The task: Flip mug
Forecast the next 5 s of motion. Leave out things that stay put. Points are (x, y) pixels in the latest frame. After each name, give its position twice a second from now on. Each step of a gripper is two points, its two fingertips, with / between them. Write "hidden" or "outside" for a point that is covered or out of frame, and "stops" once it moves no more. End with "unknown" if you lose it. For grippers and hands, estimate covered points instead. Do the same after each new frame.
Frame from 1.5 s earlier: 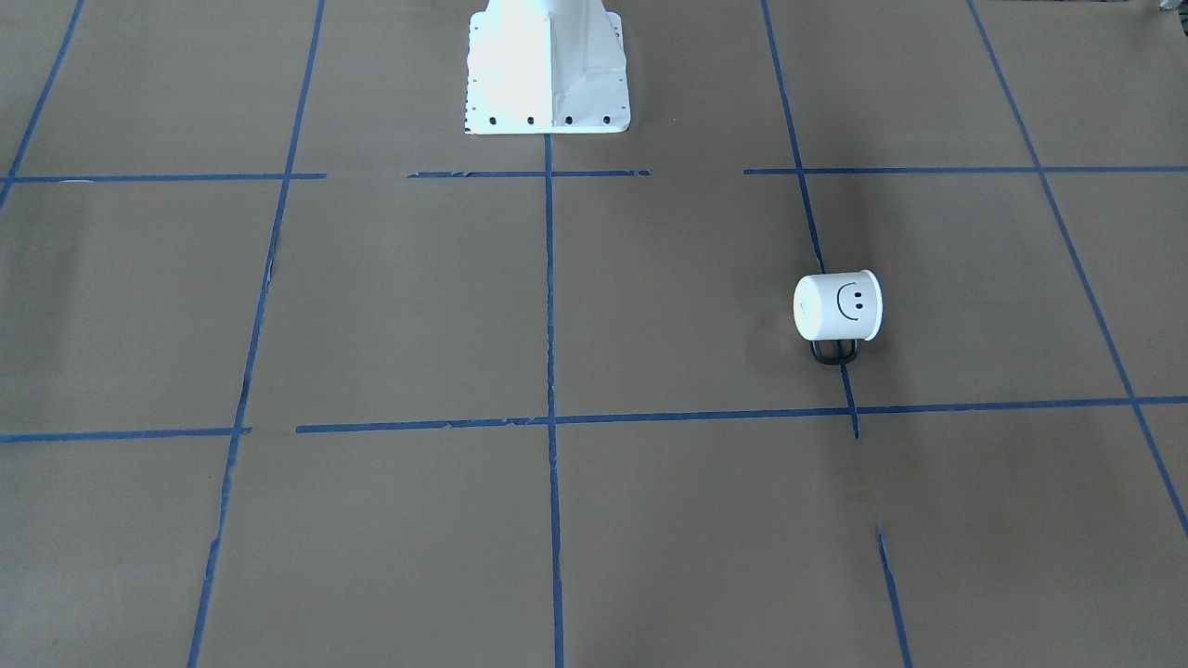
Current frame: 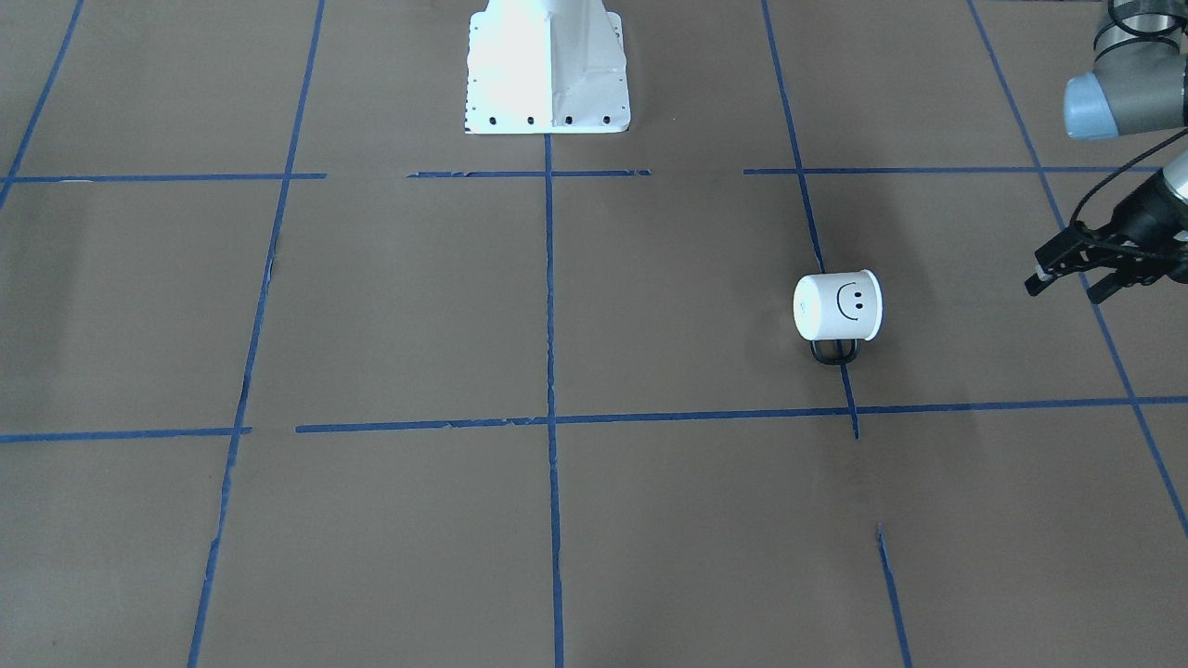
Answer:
white smiley mug: (837, 310) (837, 310) (837, 310) (837, 310) (829, 311) (821, 311) (788, 308) (701, 296) (635, 289) (599, 289) (562, 289)
robot's left gripper: (1058, 299)/(1003, 290) (961, 276)/(926, 257) (922, 294)/(897, 268) (868, 307)/(847, 280) (810, 279)/(801, 268) (811, 282)/(810, 280) (786, 271)/(783, 269) (709, 267)/(706, 267) (581, 262)/(576, 263) (530, 284)/(524, 286) (528, 277)/(523, 279)

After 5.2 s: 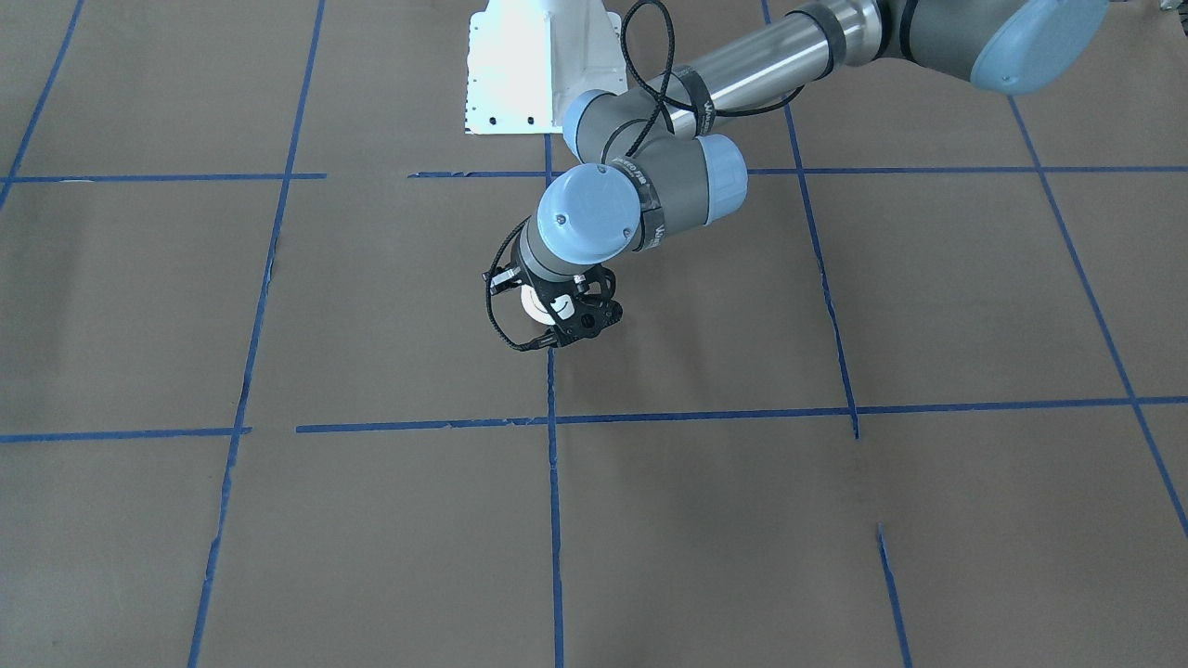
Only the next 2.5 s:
robot's left gripper: (528, 276)/(522, 279) (557, 268)/(512, 283) (746, 290)/(681, 294) (1072, 324)/(1000, 308) outside outside

